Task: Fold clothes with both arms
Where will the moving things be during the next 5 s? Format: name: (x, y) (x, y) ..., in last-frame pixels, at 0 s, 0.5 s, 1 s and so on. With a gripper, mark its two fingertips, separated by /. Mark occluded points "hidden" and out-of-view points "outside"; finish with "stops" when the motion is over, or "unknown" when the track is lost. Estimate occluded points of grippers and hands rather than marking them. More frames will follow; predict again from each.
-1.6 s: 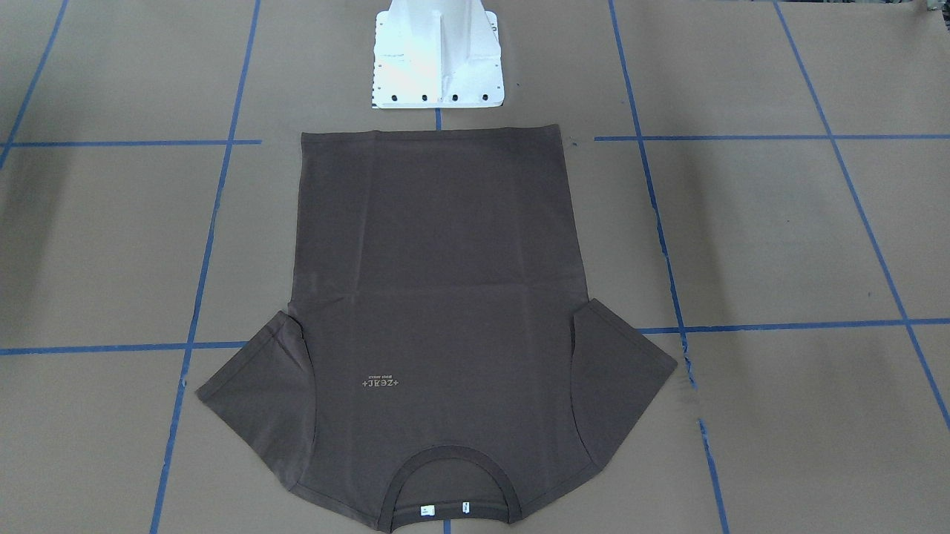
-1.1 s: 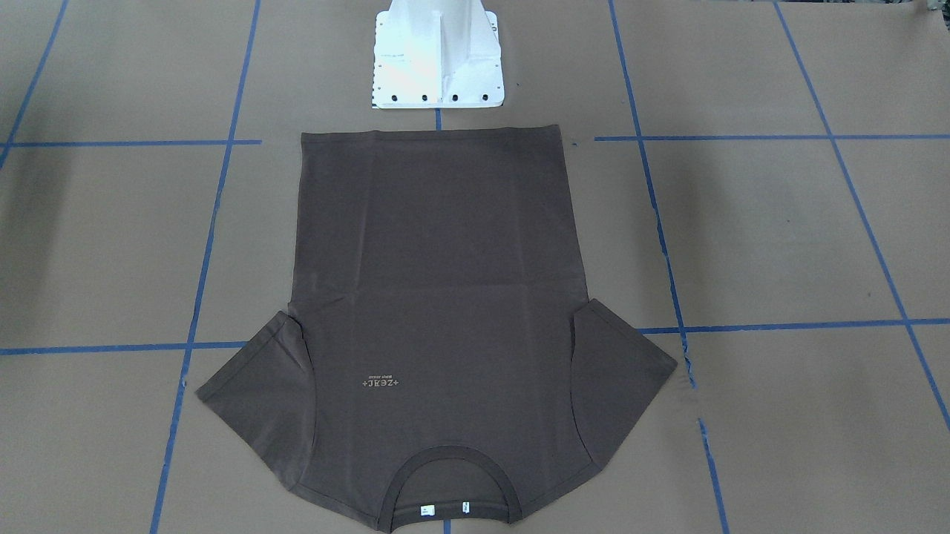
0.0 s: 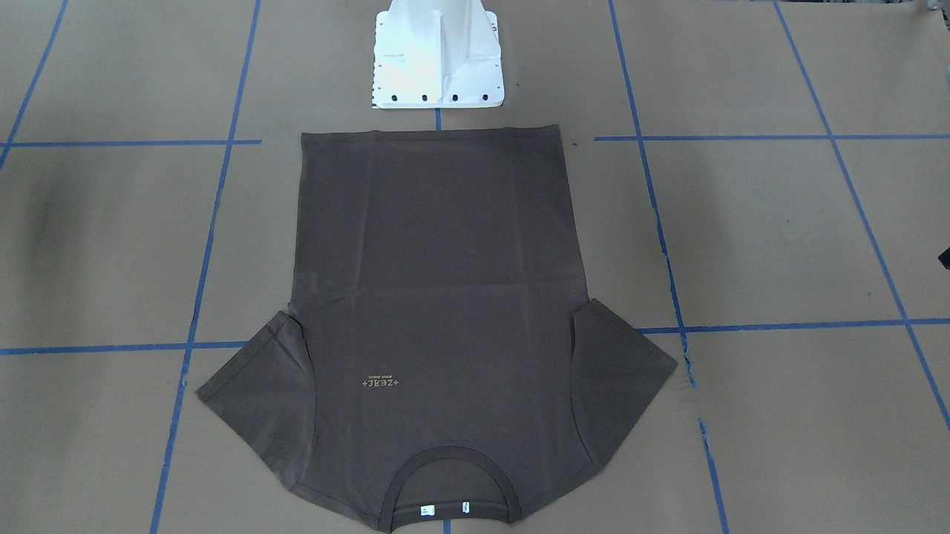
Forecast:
robot's left gripper: outside/(943, 267) outside/(883, 268) (925, 302)/(858, 280) (920, 306)/(853, 285) (918, 307)/(851, 286) (918, 307)/(851, 287) (918, 307)/(851, 287) (917, 309)/(850, 287) (917, 309)/(849, 288) (910, 313)/(842, 293) (817, 334)/(752, 319)
robot's right gripper: outside (48, 336)/outside (173, 379)/(114, 388) (219, 387)/(161, 393) (231, 386)/(175, 392) (234, 388)/(188, 393) (224, 395)/(214, 396) (252, 397)/(251, 398) (344, 392)/(343, 393) (388, 387)/(368, 393) (405, 361)/(347, 376)

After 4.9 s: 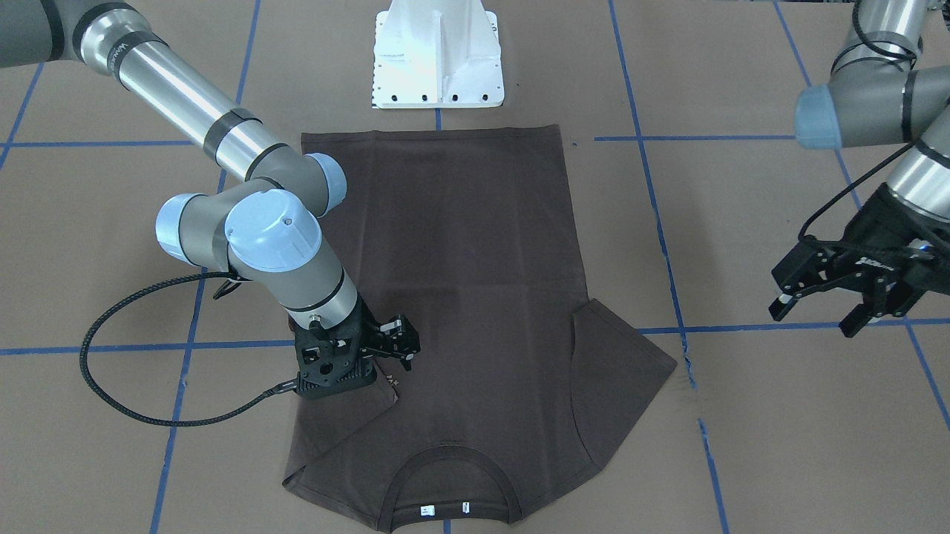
robot's left gripper: (845, 332)/(778, 316) (738, 342)/(678, 332) (729, 363)/(673, 362) (709, 370)/(657, 374) (694, 367)/(644, 370) (684, 364)/(637, 366) (674, 366)/(641, 368) (652, 369)/(648, 369) (616, 369)/(614, 370) (525, 350)/(523, 350) (505, 355)/(480, 359)
robot's right gripper: (406, 369)/(352, 383) (382, 332)/(324, 346) (346, 286)/(285, 297) (339, 281)/(279, 290) (338, 282)/(277, 291) (336, 283)/(276, 292) stops

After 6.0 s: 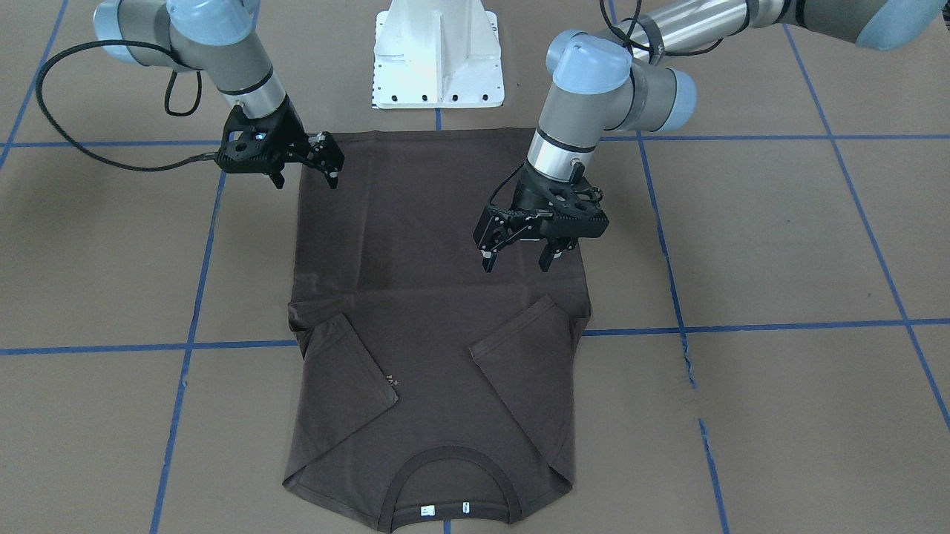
robot's left gripper: (539, 271)/(487, 270) (547, 259)/(495, 258) (546, 257)/(494, 256) (548, 257)/(496, 256) (549, 257)/(497, 256) (550, 258)/(498, 257) (551, 258)/(499, 257) (555, 227)/(508, 227) (547, 164)/(504, 169) (555, 141)/(516, 152) (567, 137)/(529, 150)
robot's right gripper: (333, 188)/(284, 188) (338, 148)/(295, 148) (325, 143)/(282, 141) (325, 137)/(282, 136) (322, 138)/(291, 137) (315, 138)/(305, 138) (309, 137)/(308, 137) (314, 132)/(313, 132) (320, 129)/(319, 129) stops

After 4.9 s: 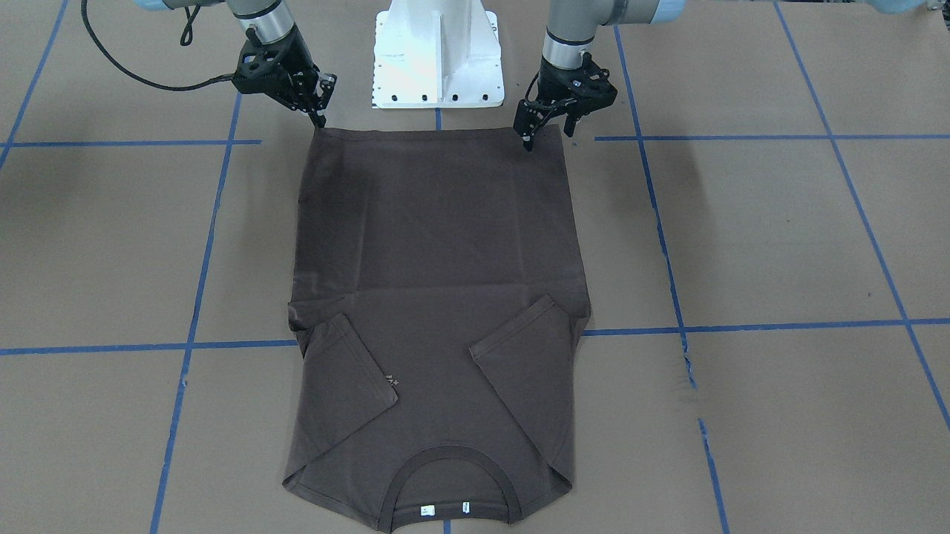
robot's left gripper: (565, 138)/(528, 151) (567, 128)/(530, 141) (565, 127)/(532, 139) (558, 134)/(541, 140) (552, 140)/(551, 141) (567, 131)/(544, 140) (576, 123)/(539, 137) (575, 122)/(538, 136) (573, 124)/(539, 137) (565, 129)/(546, 137) (555, 132)/(554, 132)

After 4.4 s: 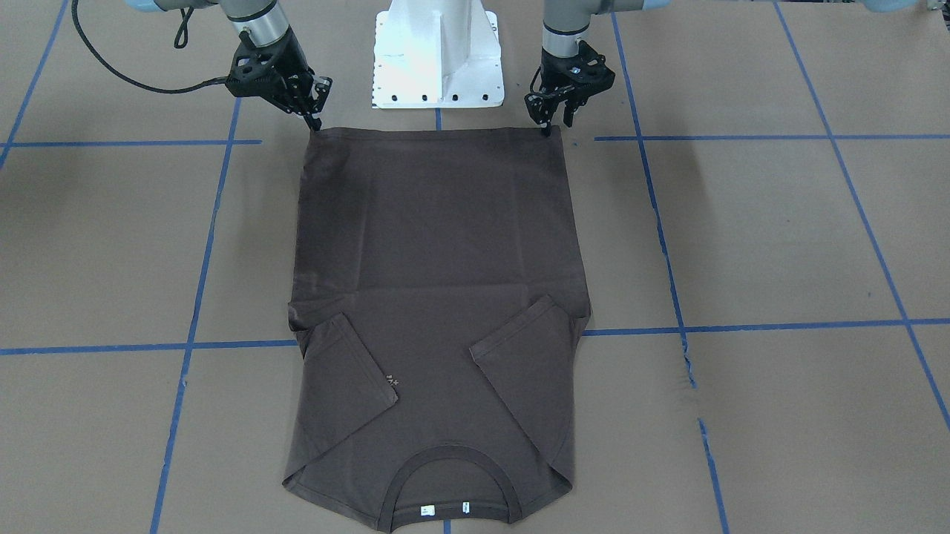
dark brown T-shirt: (438, 329) (438, 325) (439, 321) (439, 317) (437, 272) (435, 248) (436, 258) (437, 273) (439, 296) (441, 318) (441, 322)
robot's left gripper: (567, 128)/(544, 137) (557, 132)/(552, 134) (553, 130)/(552, 130) (552, 111)/(551, 111) (544, 75)/(543, 75) (545, 41)/(544, 41) (546, 61)/(545, 61) (567, 126)/(566, 126) (584, 219)/(583, 219) (614, 298)/(612, 298) (617, 343)/(616, 343)
robot's right gripper: (318, 129)/(317, 129) (317, 129)/(316, 129) (316, 128)/(315, 128) (310, 118)/(309, 118) (304, 78)/(304, 78) (294, 55)/(293, 56) (288, 95)/(287, 95) (280, 191)/(279, 192) (284, 280)/(283, 281) (284, 347)/(283, 347) (281, 382)/(280, 382)

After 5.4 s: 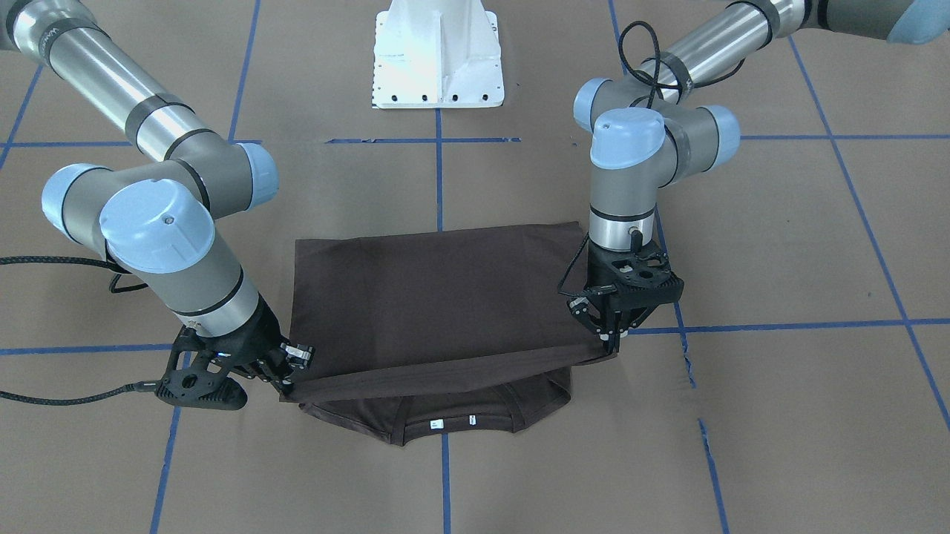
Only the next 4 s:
dark brown T-shirt: (441, 326) (442, 326) (444, 325) (444, 325) (444, 325) (427, 310) (401, 287) (374, 264) (355, 227)
robot's left gripper: (611, 351)/(610, 351) (621, 351)/(596, 355) (626, 337)/(568, 342) (617, 328)/(558, 331) (616, 327)/(557, 329) stops
robot's right gripper: (289, 388)/(287, 387) (297, 384)/(282, 383) (301, 329)/(247, 329) (309, 265)/(260, 263) (324, 252)/(282, 251) (321, 252)/(293, 251) (302, 245)/(301, 245) (260, 163)/(260, 163) (282, 95)/(282, 95)

